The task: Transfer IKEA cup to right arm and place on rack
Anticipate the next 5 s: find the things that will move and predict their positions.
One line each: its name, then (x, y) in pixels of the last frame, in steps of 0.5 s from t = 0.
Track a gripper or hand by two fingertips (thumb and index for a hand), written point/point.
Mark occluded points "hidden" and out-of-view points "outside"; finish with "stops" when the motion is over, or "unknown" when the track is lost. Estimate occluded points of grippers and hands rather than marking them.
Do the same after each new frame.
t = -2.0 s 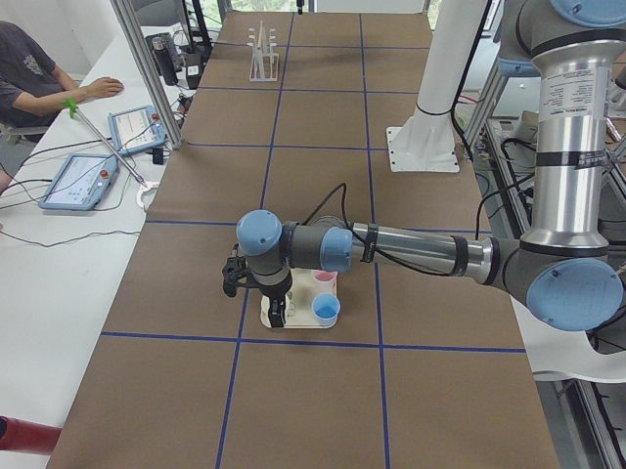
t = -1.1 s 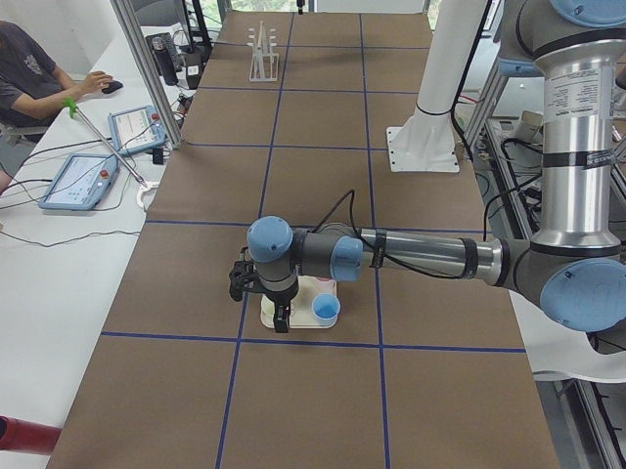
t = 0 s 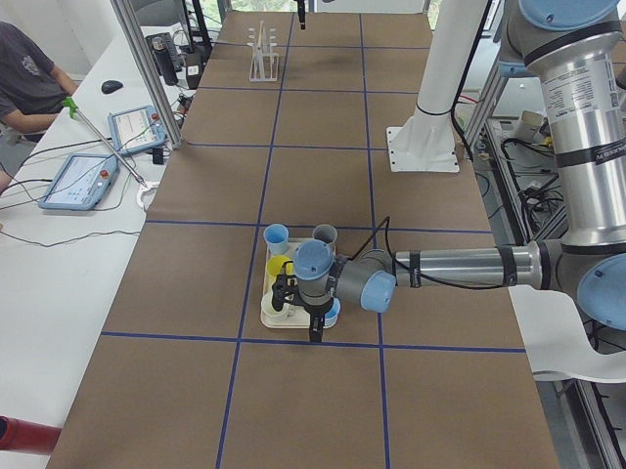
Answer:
light blue cup: (326, 309) (326, 309) (326, 309) (326, 309) (314, 287) (298, 244) (280, 181) (280, 164) hidden hidden (311, 50)
robot's left gripper: (319, 337)/(323, 306) (330, 341)/(335, 311) (327, 339)/(331, 313) (327, 314)/(327, 313) (316, 308)/(316, 307) (292, 257)/(292, 256) (285, 186)/(285, 185) (294, 138)/(293, 137) (301, 100)/(301, 99) (314, 66)/(313, 65) (319, 55)/(318, 55)
robot's right gripper: (304, 31)/(304, 23) (304, 33)/(304, 25) (303, 34)/(302, 26) (303, 34)/(302, 26) (299, 37)/(297, 29) (295, 54)/(295, 47) (288, 62)/(293, 60) (289, 59)/(295, 64) (293, 50)/(299, 64) (301, 32)/(306, 54) (309, 28)/(313, 53)

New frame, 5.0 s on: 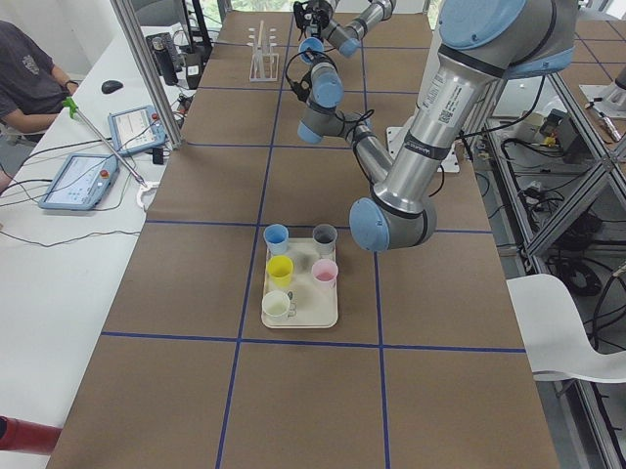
light blue cup: (311, 51) (315, 47) (318, 43) (319, 42) (319, 41) (302, 43) (285, 46) (268, 48) (273, 37) (276, 34) (279, 34)
human hand on the right: (70, 96)/(74, 99) (41, 67)/(42, 65) (11, 39)/(10, 32) (31, 57)/(32, 55) (68, 91)/(72, 96) outside outside outside outside outside outside
robot's left gripper: (319, 56)/(318, 55) (322, 51)/(321, 50) (327, 49)/(326, 48) (328, 47)/(327, 47) (327, 48)/(326, 47) (329, 55)/(315, 42) (312, 82)/(295, 61) (290, 133)/(278, 107) (274, 154)/(263, 127) stops
robot's right gripper: (309, 28)/(313, 53) (311, 28)/(315, 53) (311, 28)/(315, 53) (311, 30)/(315, 53) (312, 31)/(315, 51) (311, 31)/(314, 49) (297, 34)/(299, 51) (267, 41)/(269, 48) (268, 34)/(269, 32) (277, 29)/(277, 24) (277, 32)/(276, 26)

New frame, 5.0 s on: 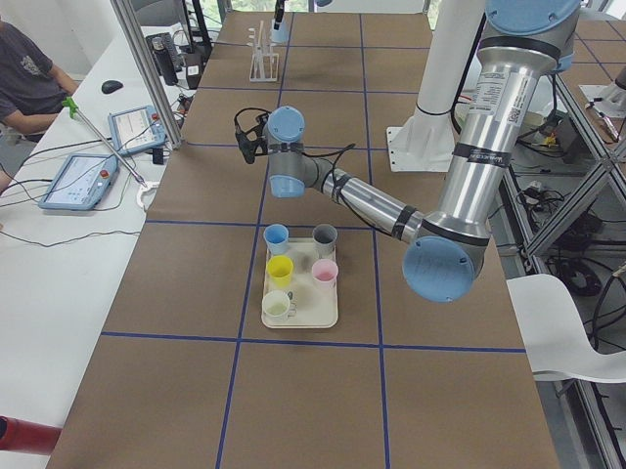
light blue cup: (279, 33) (277, 37) (276, 41) (275, 47) stops
pink cup: (325, 275) (325, 275) (325, 275) (325, 275) (325, 275) (325, 275) (325, 275) (325, 275) (325, 275) (323, 266) (320, 255)
robot's left gripper: (273, 158)/(263, 131) (274, 158)/(263, 131) (274, 157)/(263, 130) (277, 172)/(268, 145) (289, 219)/(286, 191) (302, 257)/(302, 228) (316, 288)/(314, 259) (325, 297)/(323, 269) (328, 296)/(326, 274) (326, 284)/(326, 282) (321, 276)/(321, 275)
robot's right gripper: (277, 31)/(276, 25) (273, 36)/(273, 29) (272, 41)/(272, 34) (273, 45)/(272, 35) (275, 42)/(275, 32) (280, 42)/(280, 33) (281, 45)/(281, 36) stops

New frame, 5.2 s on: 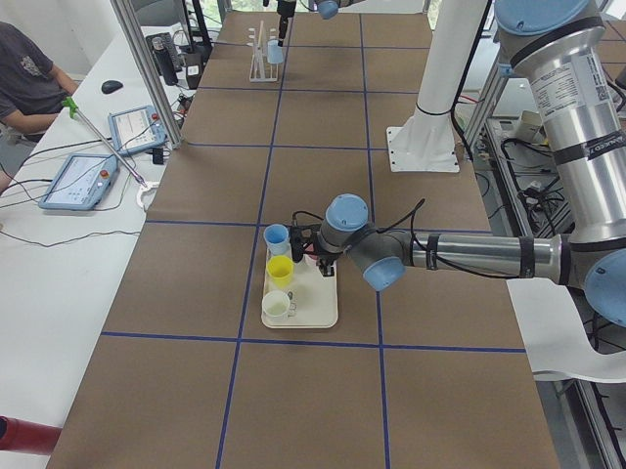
pink cup: (319, 250) (302, 189) (292, 133) (302, 87) (311, 51) (317, 38) (320, 32) stops
robot's left gripper: (319, 264)/(319, 263) (298, 211)/(298, 210) (287, 133)/(287, 132) (300, 81)/(300, 81) (319, 59)/(318, 58) (322, 44)/(322, 44) (328, 40)/(328, 39) (330, 41)/(329, 40) (330, 40)/(329, 39) (329, 41)/(327, 37) (335, 48)/(321, 31)
robot's right gripper: (281, 48)/(282, 40) (280, 47)/(283, 43) (286, 41)/(290, 48) (301, 28)/(302, 44) (316, 20)/(315, 43) (321, 18)/(320, 44) (320, 17)/(318, 44) (317, 17)/(316, 43) stops

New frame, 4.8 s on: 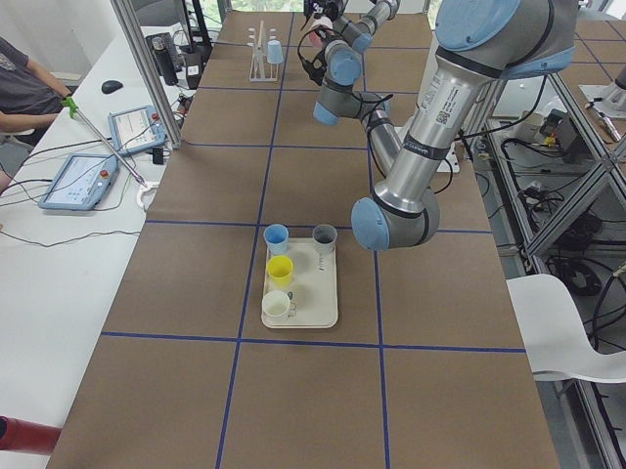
pink cup: (323, 31) (323, 31) (319, 32) (311, 34) (303, 33) (295, 28) (286, 23) (278, 19) (274, 21) (270, 23) (271, 26)
robot's left gripper: (333, 46)/(323, 33) (334, 49)/(320, 31) (328, 55)/(314, 37) (314, 66)/(301, 47) (293, 91)/(282, 68) (274, 126)/(266, 101) (268, 159)/(264, 134) (268, 168)/(264, 143) stops
robot's right gripper: (316, 21)/(316, 39) (316, 20)/(316, 38) (315, 20)/(314, 38) (311, 20)/(310, 38) (295, 32)/(294, 45) (282, 29)/(282, 34) (276, 17)/(278, 16) (275, 17)/(275, 12) (269, 19)/(270, 14) (267, 22)/(268, 17) (269, 27)/(269, 21)

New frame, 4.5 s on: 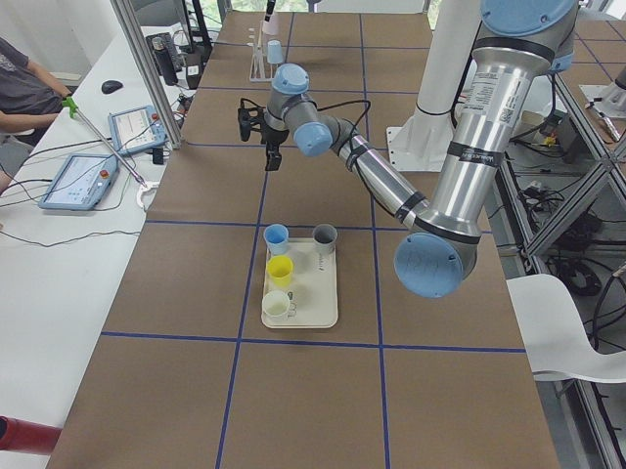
pink cup: (270, 23) (271, 26) (272, 29) (273, 33) (274, 37) (274, 41) stops
robot's left gripper: (268, 170)/(264, 145) (268, 170)/(264, 145) (268, 169)/(264, 145) (268, 169)/(264, 144) (268, 169)/(264, 145) (272, 182)/(268, 158) (291, 211)/(288, 189) (313, 226)/(312, 206) (318, 244)/(318, 224) (325, 250)/(325, 232) (330, 249)/(330, 237)
robot's right gripper: (268, 23)/(268, 17) (269, 27)/(269, 21) (269, 29)/(269, 23) (269, 32)/(270, 26) (271, 37)/(271, 31) (271, 39)/(271, 30) (274, 39)/(274, 32) (277, 36)/(277, 30) (281, 35)/(281, 29) (283, 38)/(282, 32) (284, 40)/(283, 34)

